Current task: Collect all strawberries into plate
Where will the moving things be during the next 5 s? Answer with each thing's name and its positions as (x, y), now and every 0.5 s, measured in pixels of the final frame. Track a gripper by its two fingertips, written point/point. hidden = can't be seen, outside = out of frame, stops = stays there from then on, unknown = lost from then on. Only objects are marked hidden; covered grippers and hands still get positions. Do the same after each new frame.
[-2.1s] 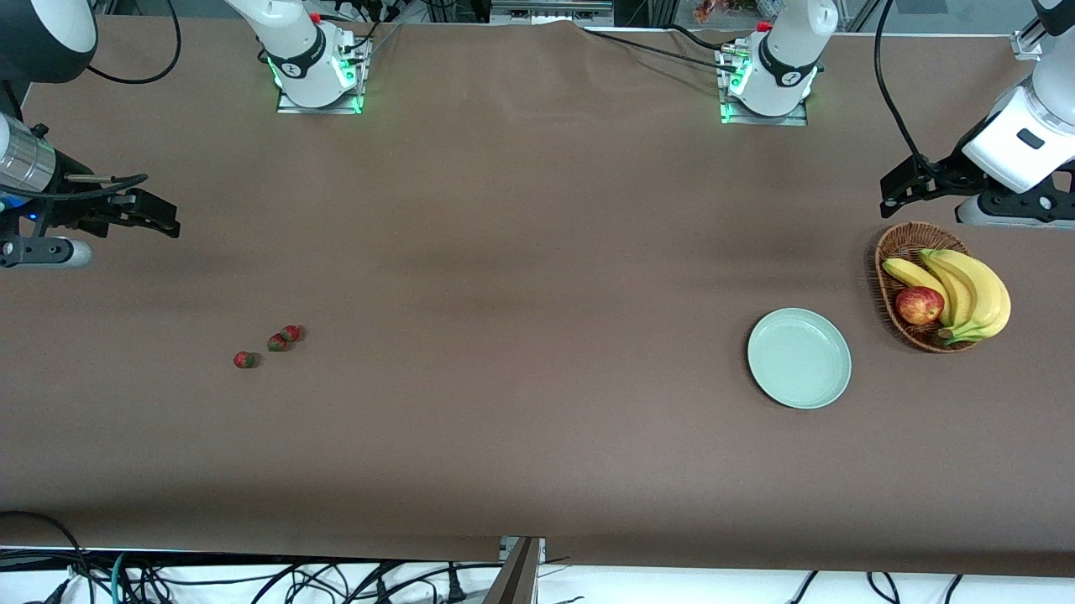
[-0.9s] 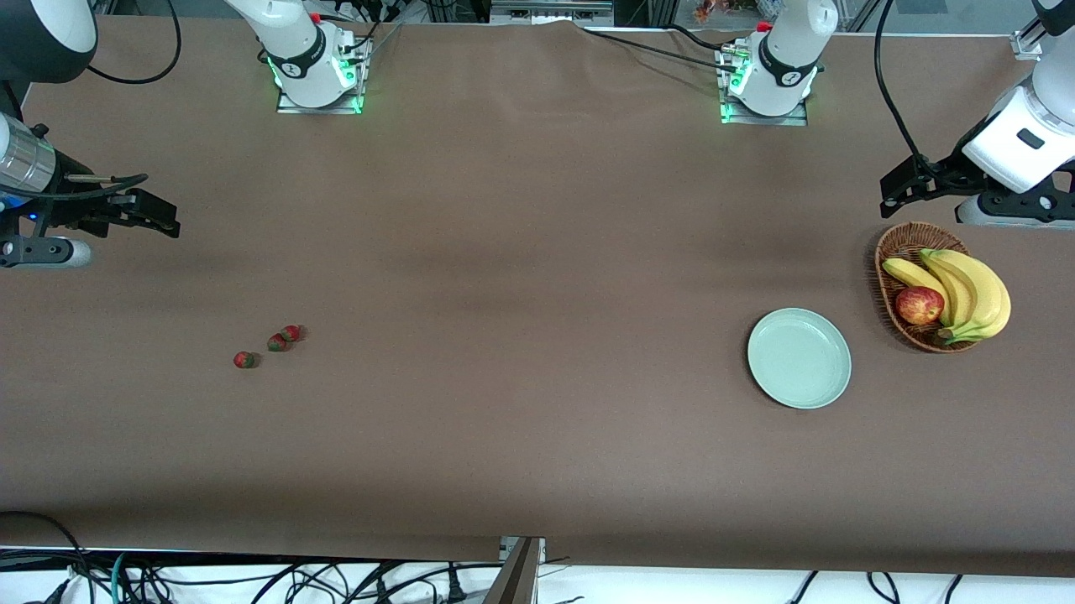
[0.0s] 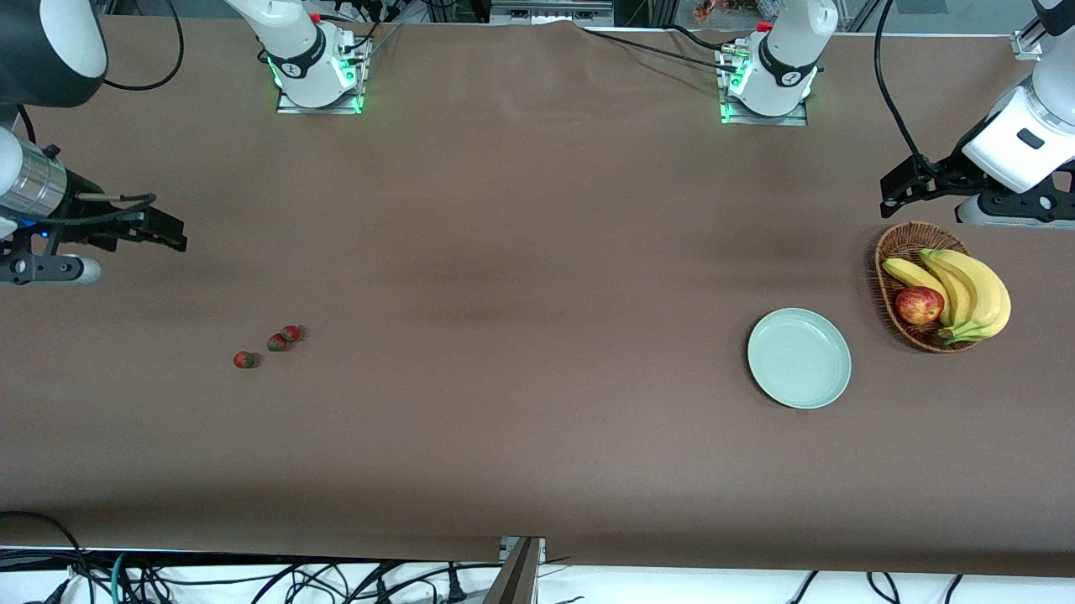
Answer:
robot's right gripper: (117, 246)/(181, 247) (152, 296)/(209, 296) (186, 346)/(238, 346) (214, 375)/(260, 377) (229, 371)/(273, 372) (210, 366)/(254, 363) (220, 362)/(256, 360) (231, 362)/(250, 361) (241, 389)/(261, 387) (391, 378)/(411, 380) (532, 339)/(551, 343)

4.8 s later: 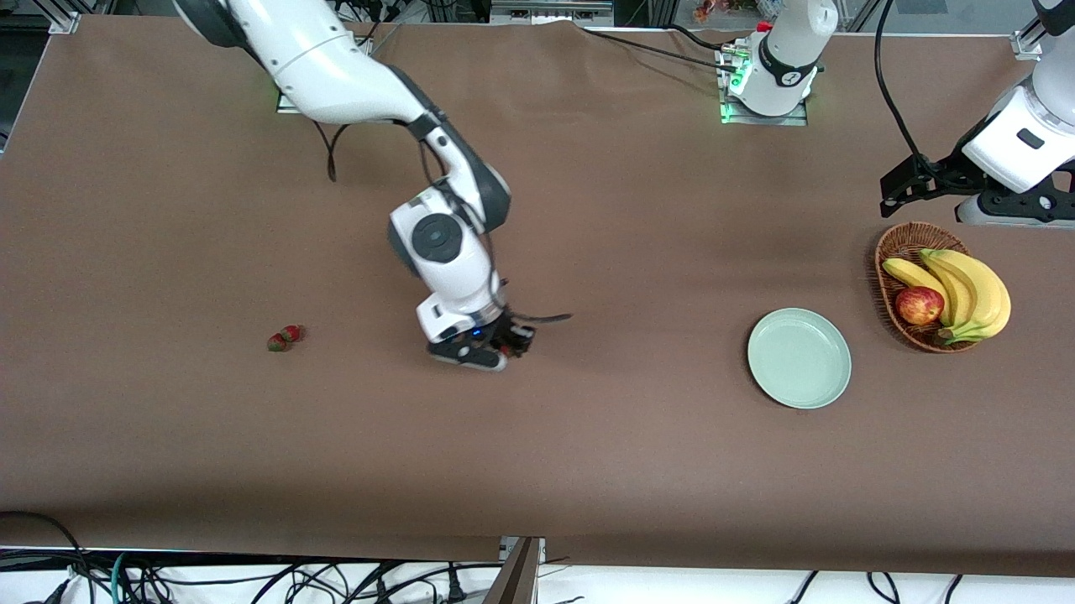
robot's left gripper: (884, 211)/(952, 215) (884, 211)/(952, 215) (884, 211)/(952, 215) (884, 211)/(952, 215) (875, 211)/(942, 216) (753, 244)/(807, 259) (682, 296)/(731, 301) (621, 285)/(665, 285) (611, 284)/(654, 285) (616, 289)/(645, 291) (631, 295)/(647, 295)
robot's right gripper: (497, 350)/(516, 354) (589, 313)/(608, 316) (607, 306)/(628, 308) (579, 316)/(624, 323) (463, 375)/(510, 383) (347, 393)/(395, 393) (258, 383)/(307, 380) (254, 361)/(300, 357) (245, 349)/(290, 344) (251, 343)/(294, 339) (265, 340)/(283, 338)

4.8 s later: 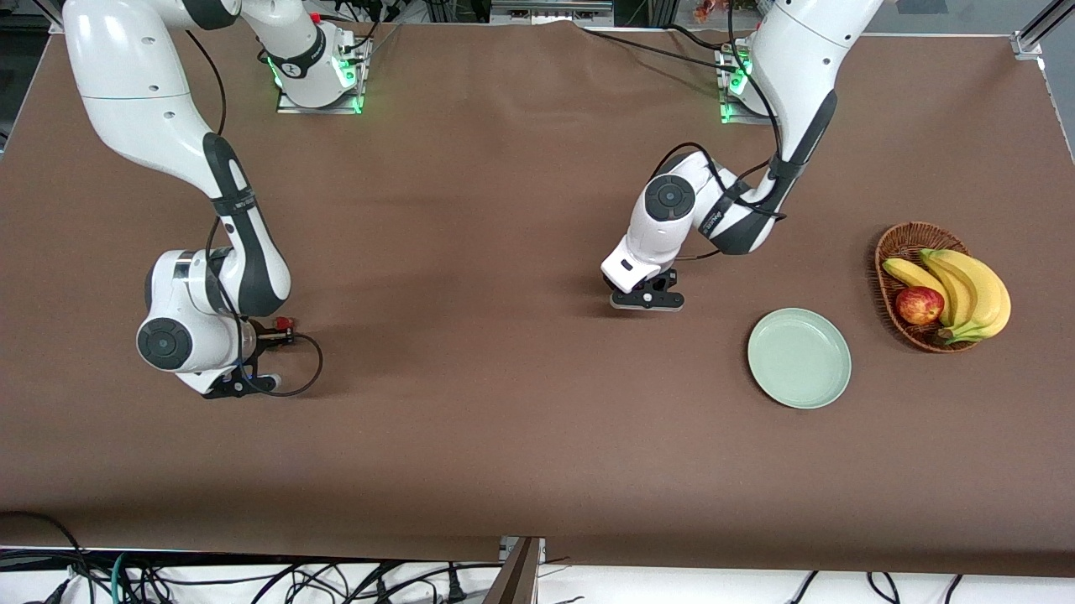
small red strawberry: hidden hidden hidden hidden hidden (623, 291) (622, 273) (623, 268) hidden hidden hidden
robot's left gripper: (624, 292)/(639, 293) (697, 305)/(715, 308) (791, 331)/(808, 340) (792, 334)/(828, 355) (810, 323)/(858, 349) (781, 319)/(830, 336) (728, 314)/(777, 323) (690, 316)/(738, 319) (623, 290)/(667, 287) (602, 264)/(644, 258) (612, 269)/(642, 265)
robot's right gripper: (262, 340)/(284, 338) (266, 351)/(282, 350) (345, 371)/(361, 371) (503, 350)/(518, 352) (589, 313)/(604, 315) (608, 299)/(635, 303) (538, 336)/(583, 347) (392, 369)/(440, 374) (279, 363)/(328, 364) (238, 342)/(284, 343) (250, 322)/(293, 324)

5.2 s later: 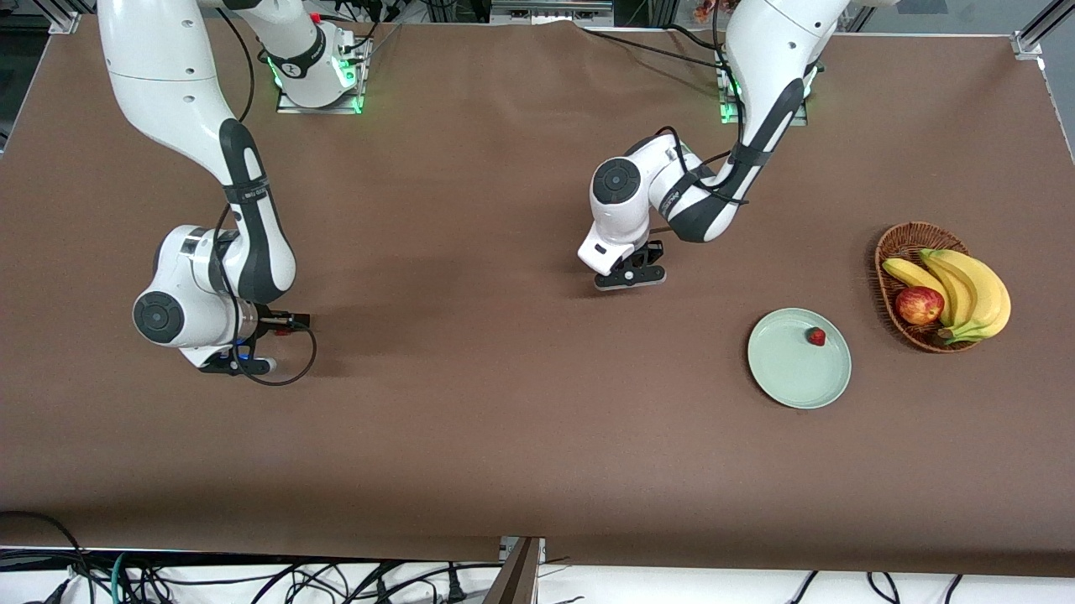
robot's left gripper: (620, 269)/(636, 267) (648, 286)/(663, 285) (741, 312)/(758, 316) (785, 329)/(801, 337) (774, 323)/(814, 345) stops
robot's right gripper: (258, 319)/(301, 321) (274, 319)/(294, 320) (282, 329)/(295, 330) (333, 353)/(348, 354) (306, 361)/(348, 360) (288, 355)/(332, 352) (302, 348)/(325, 346) (320, 356)/(335, 356) (464, 356)/(479, 360) (587, 326)/(601, 328) (627, 310)/(641, 311)

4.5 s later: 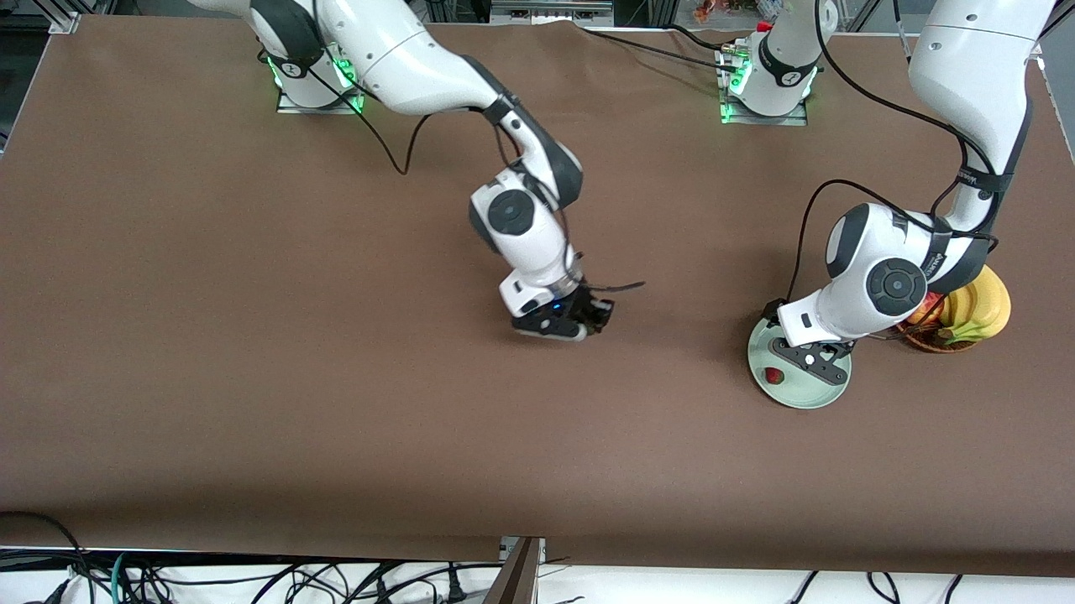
robot's left gripper: (771, 324)/(814, 347) (774, 325)/(817, 348) (767, 321)/(809, 344) (746, 316)/(789, 336) (664, 310)/(710, 311) (617, 309)/(658, 302) (616, 307)/(655, 299) (627, 306)/(641, 303) (680, 315)/(695, 314) (779, 338)/(795, 342) (794, 343)/(827, 355)
robot's right gripper: (585, 327)/(599, 329) (627, 310)/(641, 311) (597, 320)/(637, 324) (474, 351)/(525, 354) (306, 350)/(363, 349) (166, 297)/(230, 298) (91, 239)/(163, 240) (83, 202)/(154, 205) (96, 204)/(165, 206) stops

